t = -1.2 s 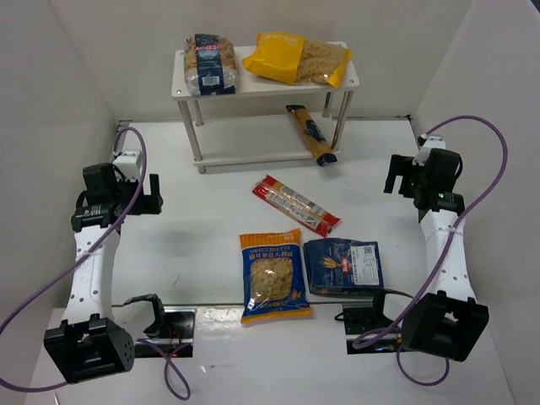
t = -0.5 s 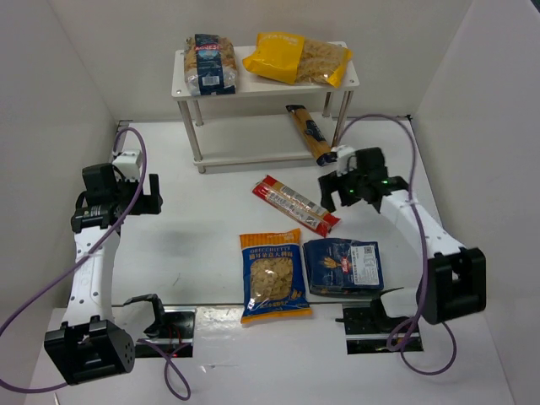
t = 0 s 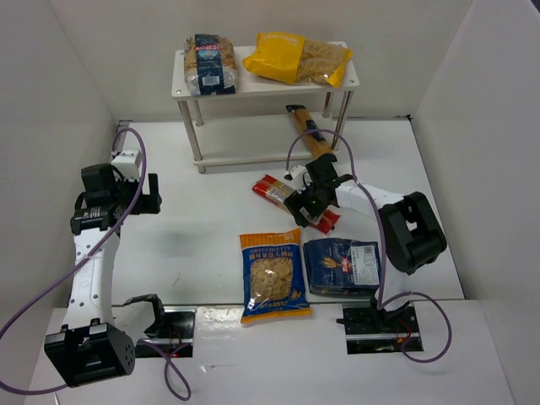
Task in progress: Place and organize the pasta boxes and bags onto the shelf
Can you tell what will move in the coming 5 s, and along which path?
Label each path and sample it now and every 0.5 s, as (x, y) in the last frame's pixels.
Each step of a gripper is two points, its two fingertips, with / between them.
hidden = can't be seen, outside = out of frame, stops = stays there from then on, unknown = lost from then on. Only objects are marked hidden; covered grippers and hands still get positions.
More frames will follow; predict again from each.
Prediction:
red spaghetti packet: (296, 205) (294, 202) (294, 203) (289, 203) (279, 202) (270, 201) (278, 174) (285, 160) (289, 154) (291, 143) (289, 141)
robot's right gripper: (297, 223)/(314, 206) (298, 216)/(314, 198) (298, 217)/(314, 199) (298, 205)/(301, 201) (281, 218)/(284, 213) (279, 206)/(283, 201) (284, 180)/(290, 176) (287, 171)/(293, 168) (292, 157)/(299, 155) (291, 152)/(297, 150) (287, 146)/(293, 144)

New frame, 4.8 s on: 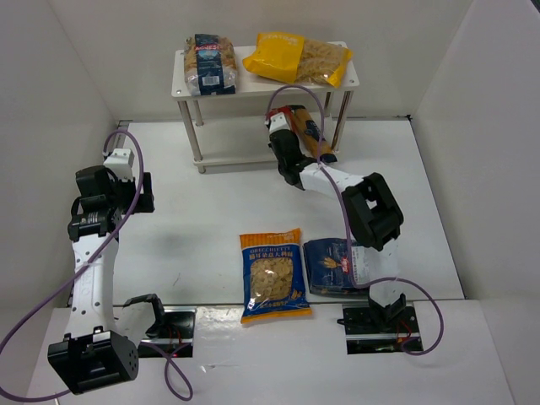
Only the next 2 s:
robot's right gripper: (289, 149)/(295, 146) (287, 146)/(294, 143) (283, 141)/(308, 133) (305, 147)/(336, 139) (388, 176)/(419, 181)

